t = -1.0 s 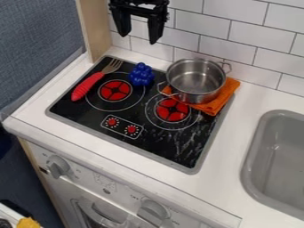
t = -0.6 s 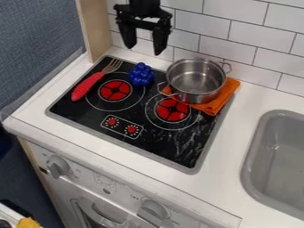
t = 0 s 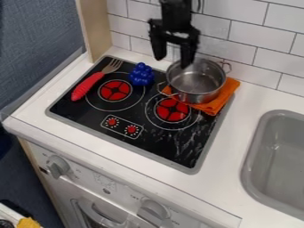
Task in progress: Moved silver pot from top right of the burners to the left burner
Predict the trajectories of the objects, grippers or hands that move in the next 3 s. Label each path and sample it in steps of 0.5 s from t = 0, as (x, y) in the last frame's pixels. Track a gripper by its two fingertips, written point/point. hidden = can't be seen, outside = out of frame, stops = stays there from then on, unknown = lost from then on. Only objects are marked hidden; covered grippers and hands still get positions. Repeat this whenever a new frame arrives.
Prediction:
silver pot: (196, 81) (196, 81) (198, 81) (167, 77) (136, 73) (115, 89) (113, 99)
black robot gripper: (159, 60)/(184, 68) (166, 76)/(175, 79) (170, 76)/(175, 78) (138, 72)/(143, 74) (106, 69)/(111, 71) (87, 86)/(92, 88) (87, 98)/(92, 99)

